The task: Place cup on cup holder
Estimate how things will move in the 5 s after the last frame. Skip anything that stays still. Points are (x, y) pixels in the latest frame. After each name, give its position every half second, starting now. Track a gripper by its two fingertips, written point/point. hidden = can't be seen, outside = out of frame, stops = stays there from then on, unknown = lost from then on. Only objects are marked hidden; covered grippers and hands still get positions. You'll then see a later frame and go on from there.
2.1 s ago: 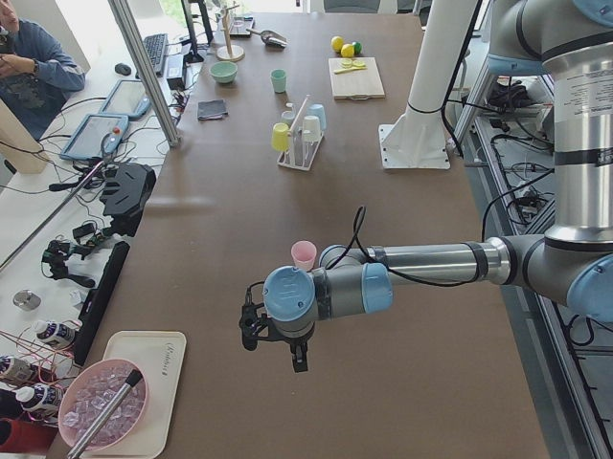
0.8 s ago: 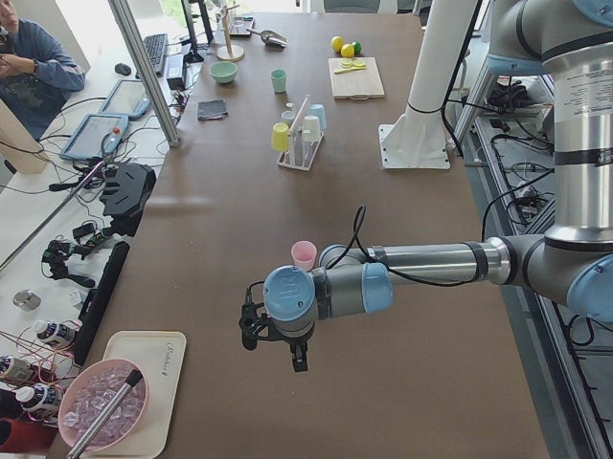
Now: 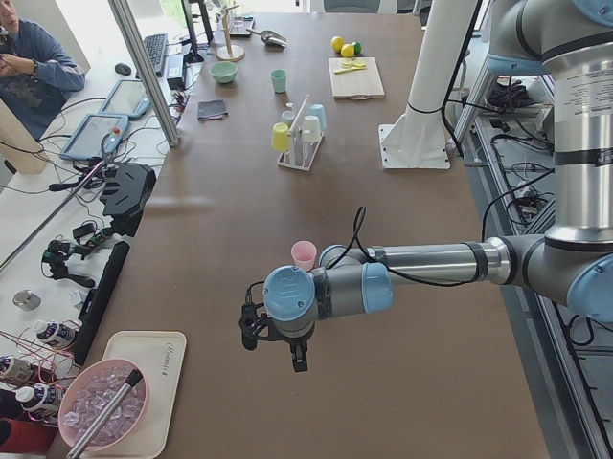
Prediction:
robot's left gripper: (301, 359)/(298, 321) (301, 359)/(298, 321) (301, 359)/(298, 321) (302, 361)/(299, 322) (302, 360)/(298, 322) (301, 360)/(298, 321) (298, 361)/(296, 322) (279, 357)/(281, 319) (261, 325)/(272, 296) (257, 286)/(273, 267) (257, 256)/(274, 240)
robot's right gripper: (297, 4)/outside (296, 4)/outside (296, 4)/outside (296, 4)/outside (292, 7)/outside (290, 18)/(291, 10) (293, 32)/(293, 24) (294, 46)/(292, 38) (280, 55)/(277, 47) (260, 61)/(256, 52) (253, 72)/(246, 62)

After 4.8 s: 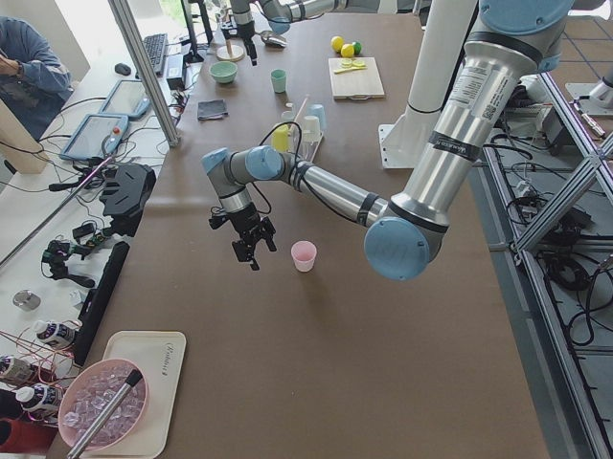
green cup: (279, 81) (279, 81) (279, 81) (279, 81) (279, 81) (279, 81) (279, 81) (277, 80) (269, 75) (262, 70) (248, 64)
robot's left gripper: (257, 269)/(274, 252) (266, 245)/(280, 228) (281, 235)/(294, 218) (283, 242)/(300, 226) (286, 247)/(304, 232) (286, 251)/(306, 237) (286, 257)/(306, 244) (289, 262)/(310, 248) (292, 263)/(313, 250) (296, 268)/(316, 254) (299, 272)/(319, 258)
robot's right gripper: (254, 64)/(249, 55) (254, 81)/(247, 71) (258, 86)/(252, 76) (263, 88)/(257, 78) (269, 87)/(263, 77) (277, 90)/(271, 80) (281, 91)/(274, 81) (281, 90)/(274, 80) (279, 85)/(274, 78) (264, 79)/(259, 72) (241, 69)/(235, 63)

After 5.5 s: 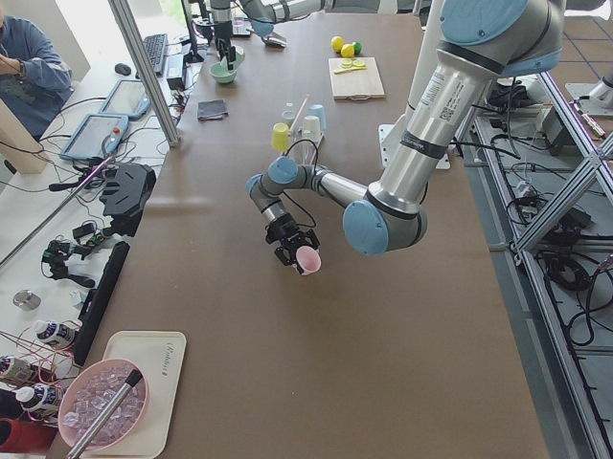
pink cup: (307, 261) (306, 237) (305, 213) (304, 188) (308, 161) (311, 133) (308, 122) (302, 119) stops
green cup: (233, 58) (238, 64) (243, 69) (250, 75) (262, 83) (275, 90) (281, 94) (285, 95) (289, 96) (289, 104) (289, 110)
robot's left gripper: (303, 273)/(320, 262) (301, 266)/(316, 255) (298, 233)/(312, 222) (293, 189)/(308, 178) (297, 161)/(314, 155) (306, 137)/(322, 130) (296, 127)/(310, 118) (289, 127)/(301, 116) stops
robot's right gripper: (229, 69)/(223, 63) (224, 75)/(217, 70) (232, 75)/(224, 72) (255, 78)/(243, 78) (269, 84)/(257, 85) (276, 87)/(264, 88) (281, 91)/(269, 93) (284, 94)/(271, 96) (290, 93)/(277, 95) (288, 88)/(271, 91) (259, 73)/(244, 72)

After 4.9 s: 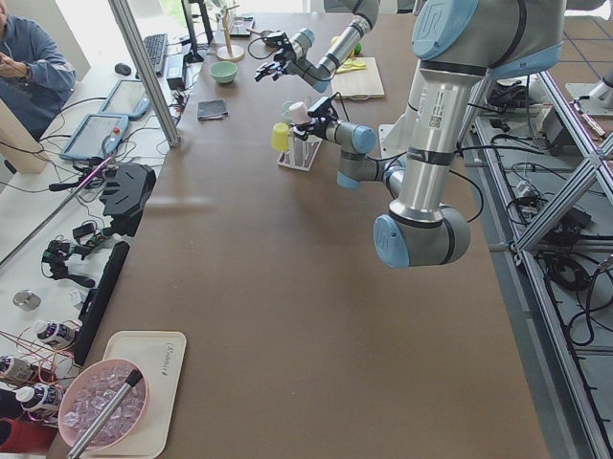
pink cup: (299, 115) (300, 117) (302, 120) (303, 123) (305, 132) (308, 140) stops
robot's left gripper: (291, 125)/(303, 114) (292, 129)/(303, 119) (295, 131)/(306, 120) (295, 133)/(309, 121) (296, 138)/(312, 124) (309, 165)/(326, 151) (309, 194)/(327, 179) (283, 243)/(295, 222) (276, 282)/(279, 255) (279, 291)/(278, 262) (280, 296)/(277, 267)
robot's right gripper: (267, 77)/(251, 77) (234, 60)/(224, 56) (239, 55)/(234, 46) (264, 53)/(261, 40) (281, 43)/(277, 29) (294, 25)/(294, 14) (300, 11)/(299, 3) (300, 8)/(300, 0) stops

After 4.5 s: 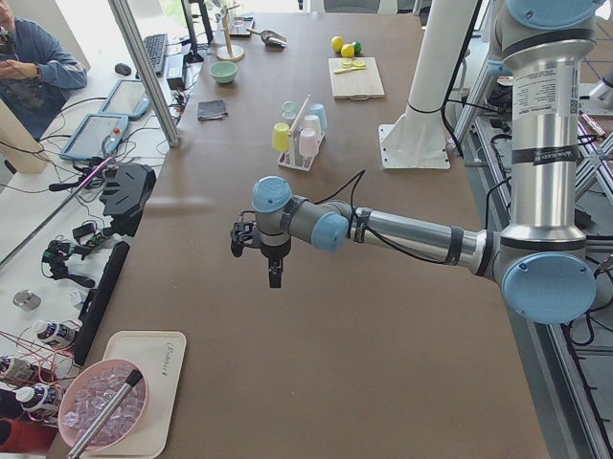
robot's left gripper: (279, 291)/(278, 262) (280, 296)/(277, 266) (280, 298)/(278, 268) (281, 298)/(281, 269) stops

